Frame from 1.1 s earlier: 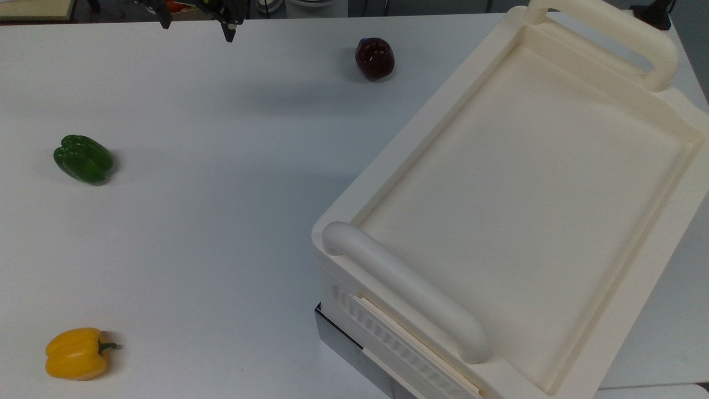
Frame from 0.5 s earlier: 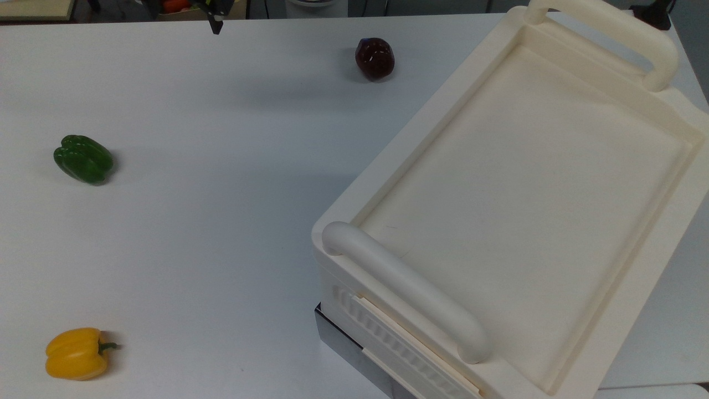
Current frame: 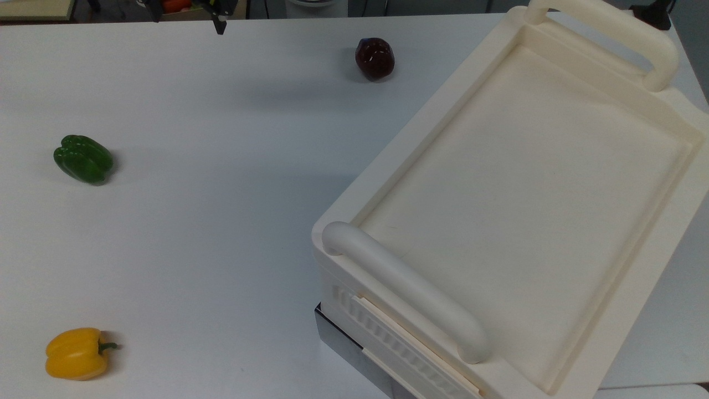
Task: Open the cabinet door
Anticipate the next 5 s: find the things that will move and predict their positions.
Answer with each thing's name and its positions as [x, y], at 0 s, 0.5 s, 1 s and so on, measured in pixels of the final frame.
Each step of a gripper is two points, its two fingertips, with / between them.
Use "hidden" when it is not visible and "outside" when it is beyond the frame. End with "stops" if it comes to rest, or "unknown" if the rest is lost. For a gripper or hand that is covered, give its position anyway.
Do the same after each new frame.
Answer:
gripper: [167, 27]/[224, 38] [175, 31]/[232, 40] [184, 45]/[243, 44] [216, 68]/[275, 45] [285, 95]/[343, 66] [357, 110]/[409, 77] [412, 114]/[438, 95] [434, 122]/[459, 104] [450, 121]/[459, 115] [451, 120]/[458, 115] [416, 102]/[423, 98]

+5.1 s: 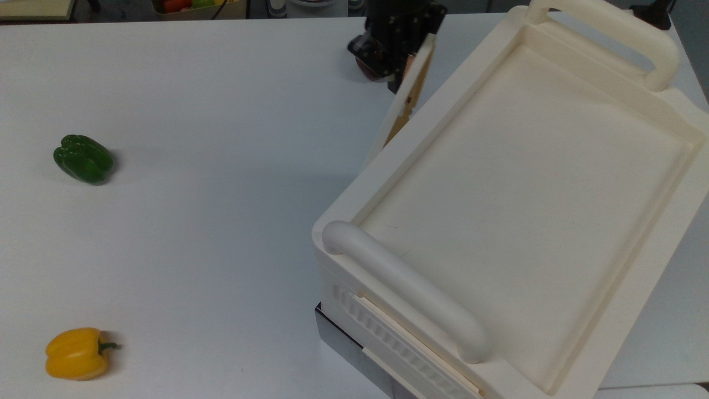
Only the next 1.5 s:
white cabinet door with copper handle: [387, 139] [326, 129] [282, 144] [257, 160]
gripper: [400, 97]/[408, 93] [275, 78]/[303, 68] [172, 30]/[234, 28] [148, 15]/[205, 31]

